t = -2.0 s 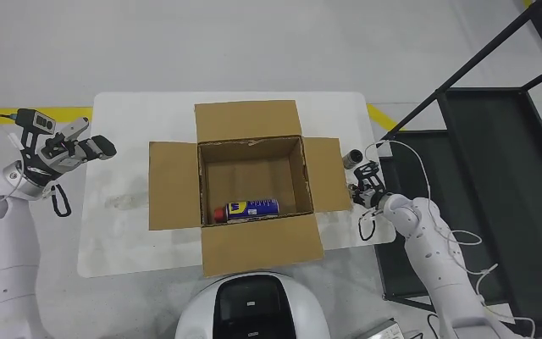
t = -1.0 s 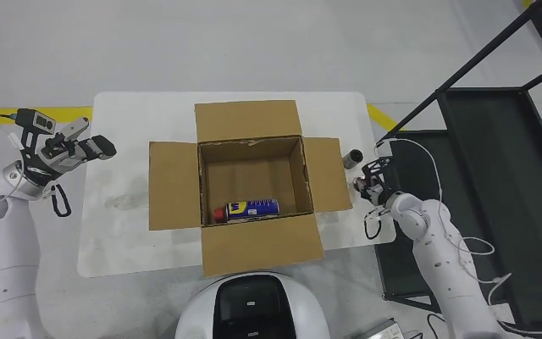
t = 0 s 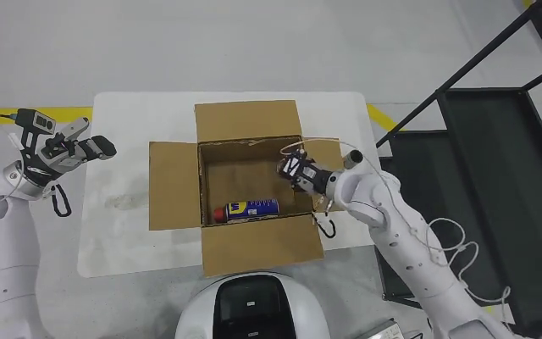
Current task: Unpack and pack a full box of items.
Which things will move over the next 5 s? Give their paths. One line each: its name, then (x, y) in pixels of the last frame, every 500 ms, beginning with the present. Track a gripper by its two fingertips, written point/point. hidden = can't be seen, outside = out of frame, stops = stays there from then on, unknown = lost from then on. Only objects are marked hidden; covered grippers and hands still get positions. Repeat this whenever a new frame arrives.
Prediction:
small metal flange: (284, 169) (265, 182) (263, 189) (261, 194) stops
hollow metal cylinder: (351, 159) (351, 159) hidden hidden (351, 159) (351, 159) (351, 159) (355, 159) (358, 159) (356, 155) (329, 150)
robot's right gripper: (281, 171)/(282, 169) (264, 178)/(265, 176) (257, 189)/(266, 170) (314, 167)/(342, 132) (348, 160)/(383, 142) (340, 162)/(374, 147) (340, 162)/(374, 149) (348, 157)/(357, 153) (353, 157)/(363, 153) (356, 154)/(366, 148) (323, 151)/(332, 141)

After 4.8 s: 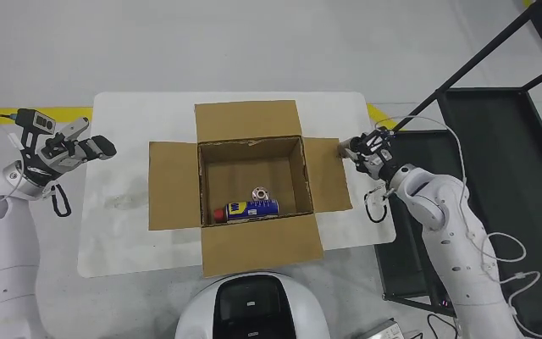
hollow metal cylinder: (349, 147) (298, 153) (273, 163) (248, 173) (249, 175) (249, 177) (250, 178) (250, 178) (246, 179) (243, 179) (240, 180)
robot's left gripper: (115, 140)/(82, 119) (115, 140)/(82, 119) (115, 140)/(82, 119) (115, 140)/(82, 119) (123, 152)/(99, 125) (157, 158)/(146, 130) (185, 149)/(175, 125) (212, 157)/(217, 135) (219, 160)/(228, 138) (200, 134)/(189, 105) (157, 132)/(128, 101)
robot's right gripper: (344, 150)/(354, 141) (287, 162)/(295, 149) (245, 180)/(250, 168) (241, 183)/(245, 169) (240, 201)/(254, 155) (296, 199)/(315, 158) (357, 171)/(373, 157) (341, 185)/(351, 174) (331, 193)/(335, 177) (313, 220)/(308, 183) (273, 221)/(282, 185)

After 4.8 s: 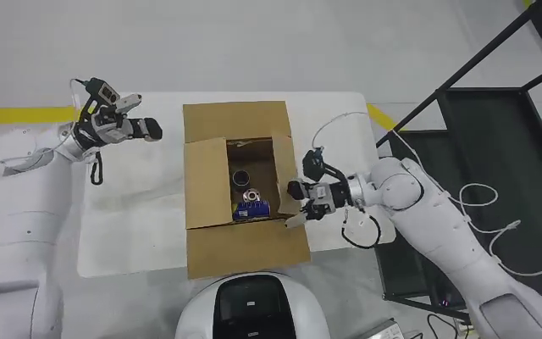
robot's left gripper: (164, 126)/(136, 95) (164, 141)/(137, 111) (176, 134)/(161, 105) (177, 127)/(167, 97) (180, 123)/(178, 100) (185, 120)/(189, 99) (189, 104)/(183, 79) (192, 103)/(172, 82) (195, 124)/(168, 107) (197, 150)/(179, 135) (193, 161)/(182, 146)
robot's right gripper: (288, 227)/(287, 189) (264, 222)/(277, 184) (294, 220)/(300, 192) (307, 221)/(307, 204) (310, 215)/(307, 205) (324, 201)/(318, 207) (321, 204)/(321, 216) (308, 229)/(308, 240) (306, 229)/(292, 241) (306, 186)/(293, 199) (293, 170)/(290, 179)

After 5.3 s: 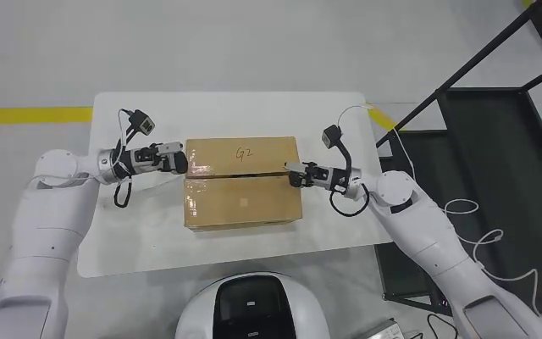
robot's left gripper: (190, 162)/(179, 145) (179, 154)/(158, 136) (160, 141)/(118, 126) (159, 139)/(115, 124) (159, 139)/(116, 124) (149, 133)/(95, 113) (148, 151)/(96, 135) (151, 155)/(101, 139) (155, 193)/(110, 183) (160, 194)/(119, 183) (179, 213)/(146, 196)
robot's right gripper: (287, 163)/(288, 174) (285, 157)/(294, 169) (278, 158)/(289, 169) (272, 156)/(285, 167) stops

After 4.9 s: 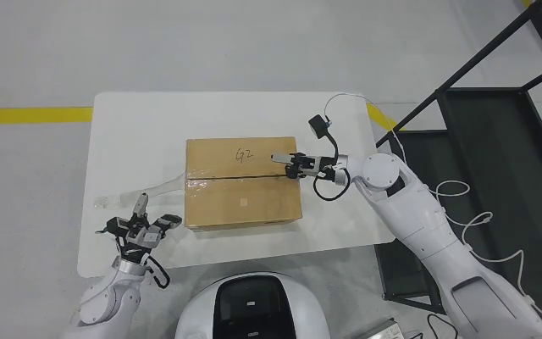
clear packing tape strip: (141, 195) (141, 195) (141, 194) (141, 194) (142, 187) (144, 182) (148, 180) (155, 178) (161, 177) (166, 178) (181, 180)
robot's left gripper: (177, 211)/(142, 195) (180, 195)/(147, 181) (172, 192)/(134, 181) (169, 190)/(137, 178) (148, 178)/(148, 178) (158, 171)/(158, 171) (167, 169)/(166, 168) (193, 173)/(193, 173) (209, 180)/(210, 180) (211, 180)/(217, 181) (203, 180)/(224, 185)

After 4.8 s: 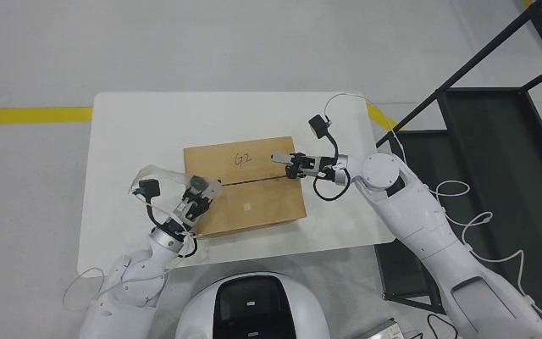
clear packing tape strip: (169, 178) (199, 182) (229, 186) (243, 188) stops
robot's left gripper: (203, 180)/(220, 183) (216, 178)/(240, 184) (235, 177)/(261, 187) (210, 164)/(225, 177) (153, 159)/(137, 154) (122, 162)/(95, 142) (149, 173)/(120, 154) (182, 182)/(167, 171) (226, 174)/(246, 185) (241, 157)/(282, 197) (243, 152)/(282, 198)
robot's right gripper: (272, 155)/(285, 167) (272, 155)/(285, 167) (272, 155)/(285, 167) (272, 155)/(285, 167) (272, 155)/(285, 167) (272, 155)/(285, 167) (273, 155)/(286, 167) (311, 149)/(313, 161) (349, 161)/(337, 169) (345, 163)/(334, 172) (344, 165)/(333, 174)

